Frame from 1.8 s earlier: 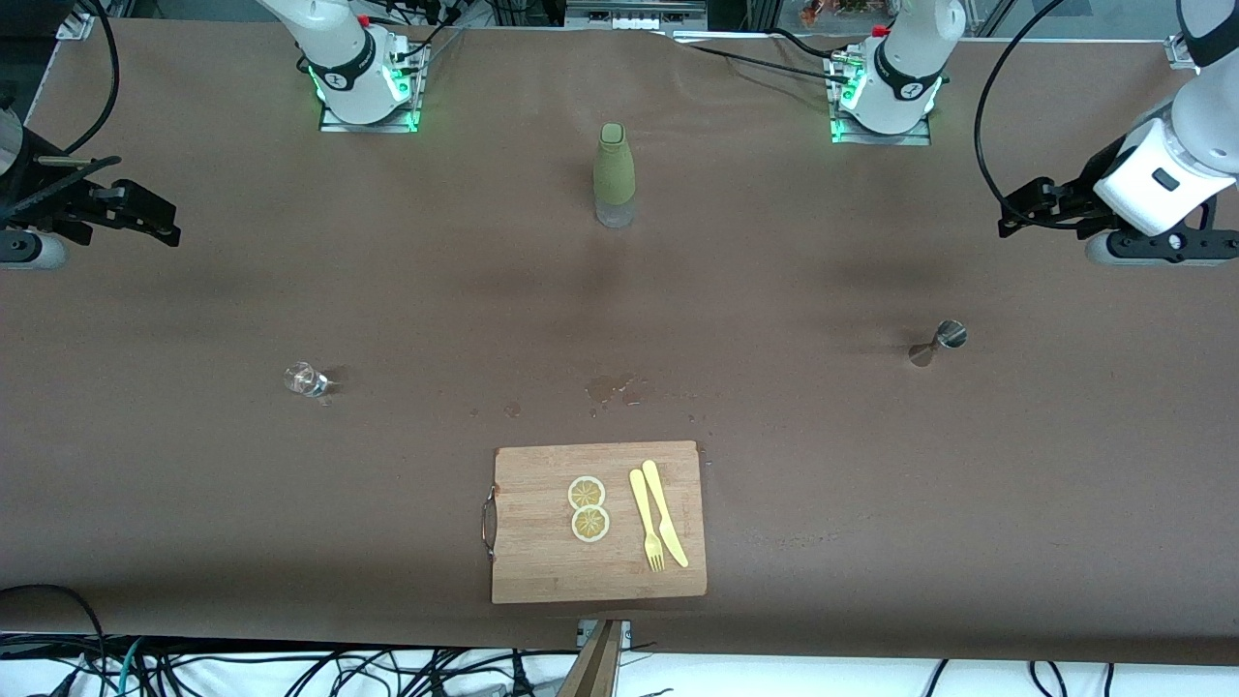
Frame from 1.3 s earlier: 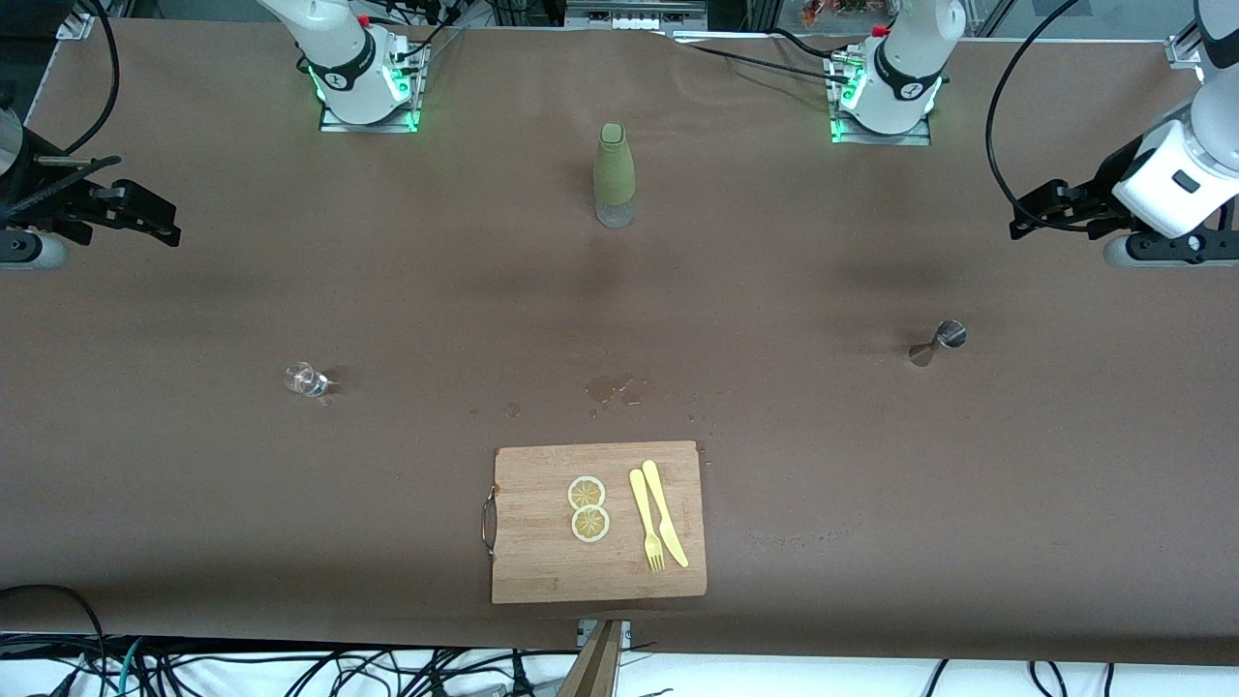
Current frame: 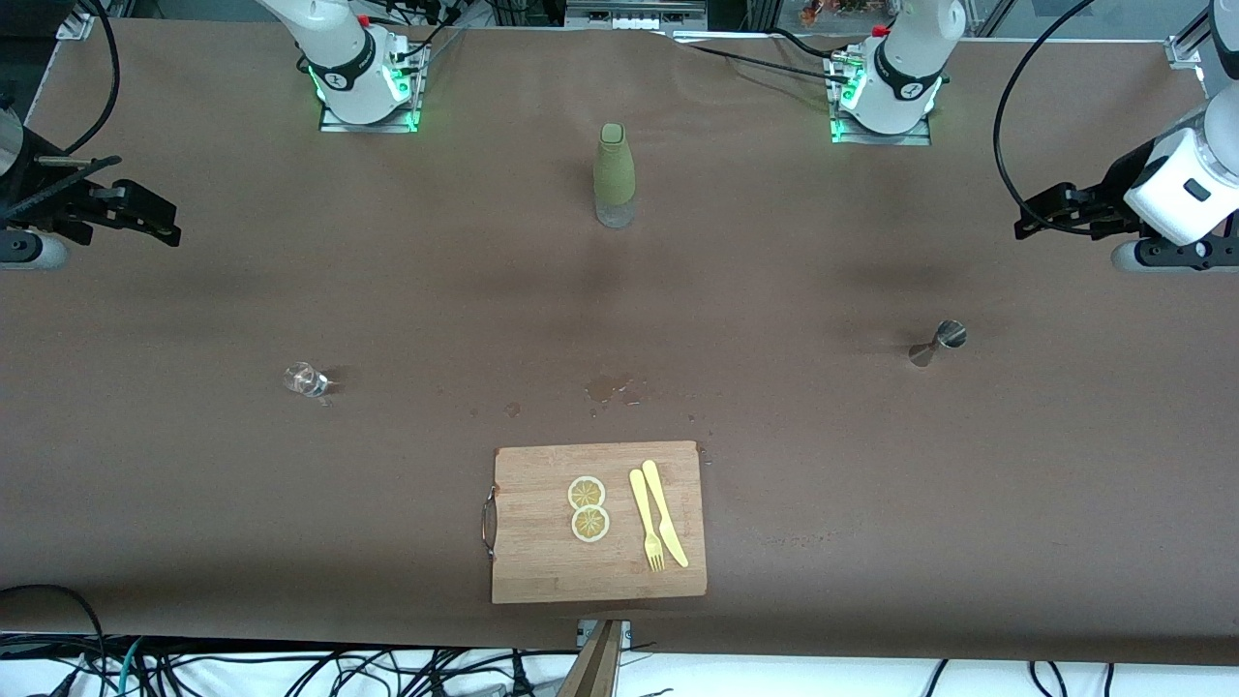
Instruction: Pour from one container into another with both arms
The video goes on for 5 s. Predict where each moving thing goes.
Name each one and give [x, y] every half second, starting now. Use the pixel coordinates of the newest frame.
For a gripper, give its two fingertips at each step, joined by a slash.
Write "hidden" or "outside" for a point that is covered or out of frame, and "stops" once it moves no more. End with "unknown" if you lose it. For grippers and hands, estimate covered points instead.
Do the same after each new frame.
robot's left gripper: [1019, 230]/[1088, 230] [1033, 221]/[1102, 225] [1067, 223]/[1130, 246] [1078, 232]/[1126, 274] [1073, 247]/[1101, 302] [1050, 268]/[1067, 327] [1020, 285]/[1034, 341] [983, 302]/[995, 354] [959, 314]/[973, 363] [942, 321]/[958, 369] [923, 326]/[939, 373]
robot's right gripper: [90, 237]/[172, 239] [95, 234]/[177, 236] [108, 244]/[188, 241] [124, 279]/[194, 251] [144, 310]/[198, 273] [183, 355]/[215, 309] [221, 385]/[234, 333] [249, 400]/[257, 346] [262, 414]/[271, 362] [281, 414]/[288, 363] [300, 416]/[306, 365]

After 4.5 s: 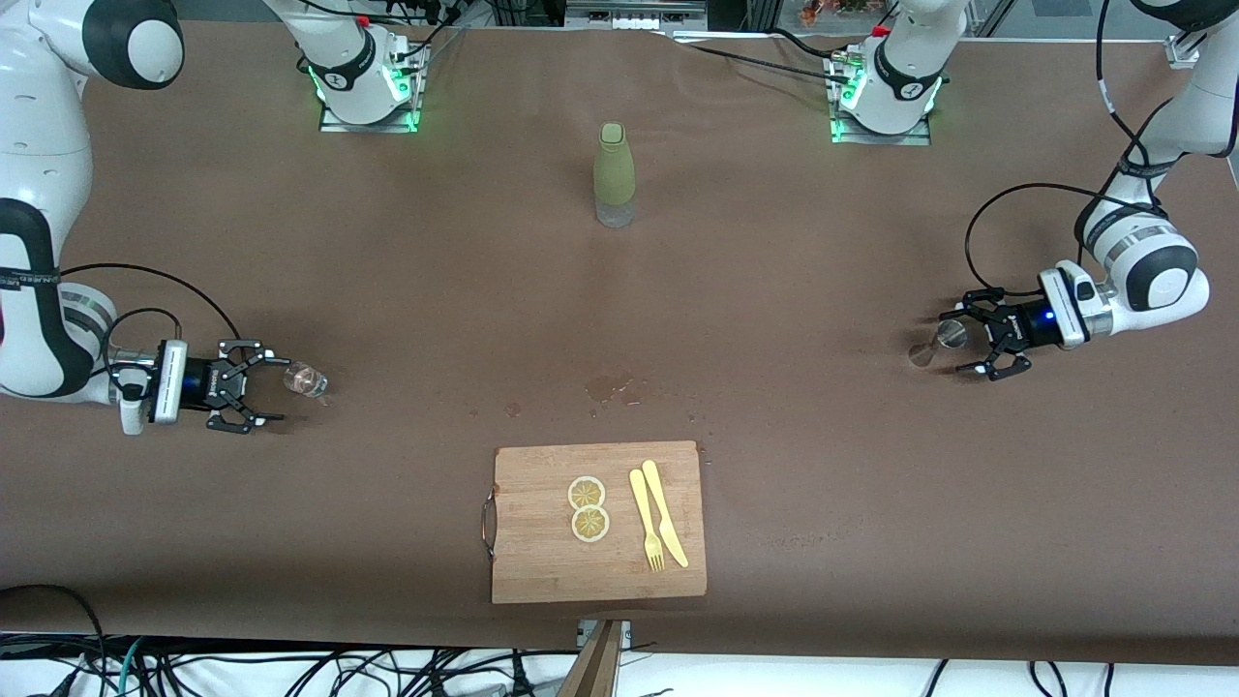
small clear glass: [306, 379] [308, 381] [310, 381] [312, 383] [313, 385] [318, 390] [324, 396] [334, 408] [369, 417] [405, 421] [447, 415]
metal jigger: [939, 343] [939, 343] [939, 343] [939, 343] [939, 343] [931, 344] [920, 347] [886, 348] [822, 351] [752, 345] [691, 339]
robot's left gripper: [940, 322]/[956, 370] [923, 326]/[938, 373] [915, 329]/[931, 376] [910, 330]/[925, 377] [906, 342]/[913, 366] [907, 352]/[908, 357] [892, 358]/[893, 362] [856, 360]/[857, 364] [792, 362]/[792, 366] [714, 352]/[715, 357] [665, 347]/[665, 352]
robot's right gripper: [283, 414]/[289, 363] [302, 416]/[307, 366] [309, 418]/[314, 368] [317, 418]/[320, 368] [323, 416]/[326, 370] [330, 408]/[332, 377] [341, 408]/[342, 382] [351, 420]/[351, 392] [385, 428]/[384, 400] [423, 432]/[423, 402] [462, 422]/[463, 393]

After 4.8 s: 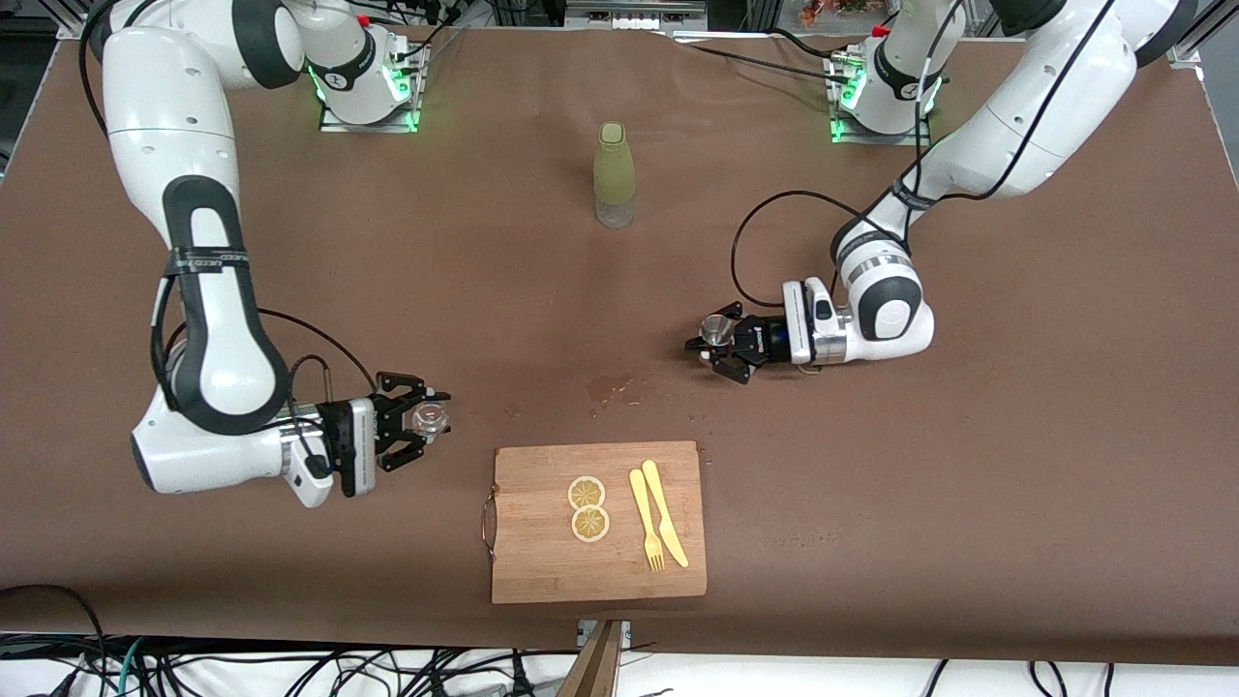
small clear glass: [432, 418] [467, 410] [509, 397] [550, 384] [585, 371] [610, 365] [625, 364] hidden hidden hidden [594, 374]
metal jigger: [712, 339] [667, 339] [648, 351] [634, 361] [630, 366] [630, 367] [631, 371] stops
robot's left gripper: [684, 348]/[684, 352] [638, 347]/[639, 351] [619, 359]/[620, 364] [609, 369]/[610, 374] [609, 376]/[610, 380] [609, 376]/[610, 381] [608, 385]/[609, 389] stops
robot's right gripper: [447, 426]/[448, 397] [478, 416]/[481, 387] [511, 406]/[518, 378] [547, 393]/[555, 365] [568, 381]/[578, 354] [578, 373]/[587, 345] [589, 361]/[598, 334] [589, 359]/[598, 332] [589, 364]/[599, 337] [586, 367]/[595, 340] [582, 374]/[592, 347]

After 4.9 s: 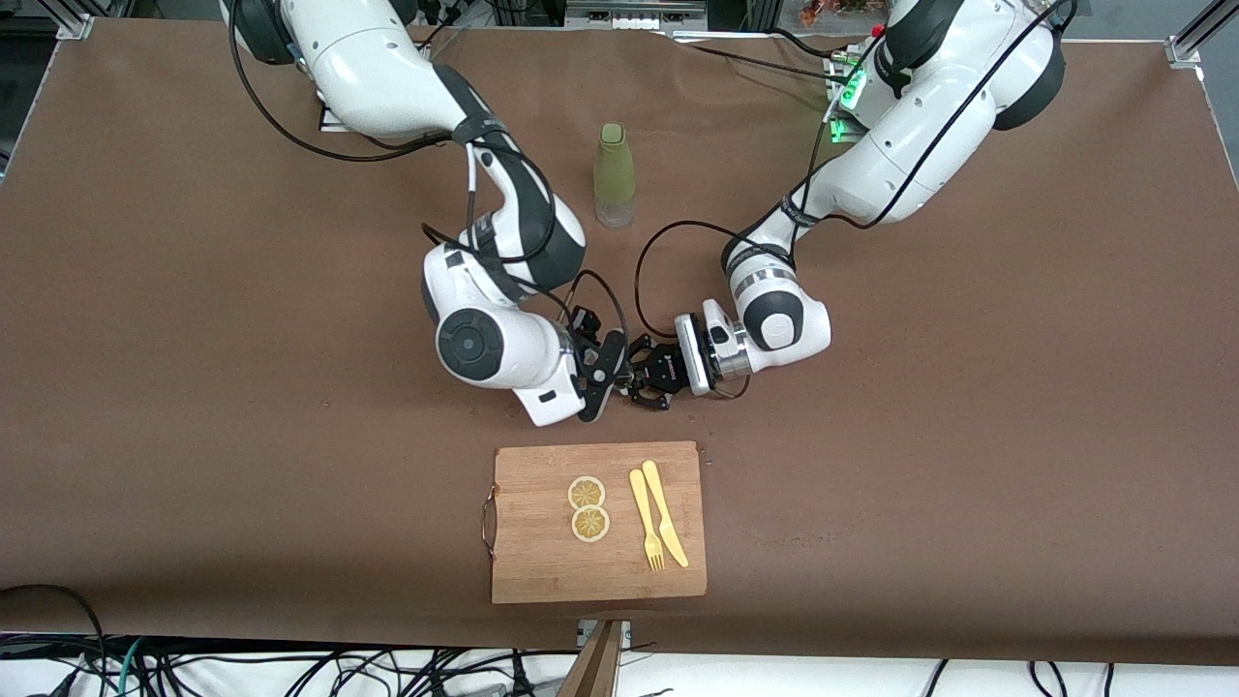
small clear glass: [619, 372] [533, 381] [445, 384] [356, 366] [318, 362] [321, 371] [321, 378] stops
metal jigger: [629, 376] [633, 385] [652, 395] [727, 386] [843, 380] [918, 364] [940, 349] [939, 340] stops
robot's left gripper: [604, 387]/[605, 391] [604, 393]/[605, 398] [637, 409]/[639, 413] [705, 404]/[707, 409] [814, 393]/[815, 398] [896, 378]/[897, 383] [921, 358]/[922, 363] [911, 350]/[913, 355] stops
robot's right gripper: [583, 372]/[594, 345] [544, 390]/[553, 362] [458, 396]/[462, 366] [376, 381]/[376, 351] [337, 378]/[336, 350] [343, 384]/[343, 358] [339, 393]/[340, 368] [333, 401]/[336, 369] [311, 409]/[316, 359] [246, 390]/[251, 340] [187, 369]/[199, 314]

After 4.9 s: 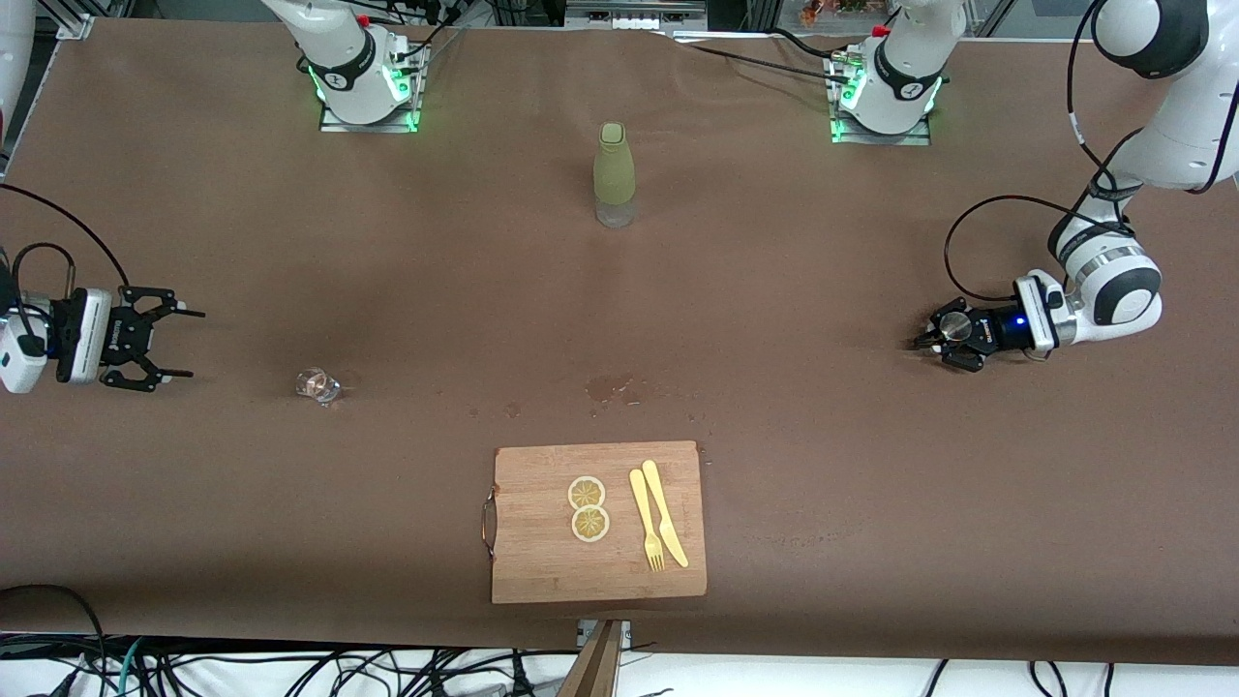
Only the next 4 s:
robot's left gripper: [913, 343]/[914, 347] [917, 325]/[925, 359] [971, 311]/[983, 361] [1038, 305]/[1057, 359] [1067, 285]/[1098, 336] [1051, 273]/[1096, 298] [1025, 237]/[1089, 245] [1058, 165]/[1131, 170] [1049, 161]/[1121, 161]
robot's right gripper: [191, 372]/[202, 318] [185, 358]/[207, 303] [212, 342]/[250, 293] [235, 324]/[292, 290] [235, 293]/[304, 285] [145, 246]/[222, 251] [92, 215]/[173, 225] [75, 211]/[156, 219] [66, 214]/[150, 218]

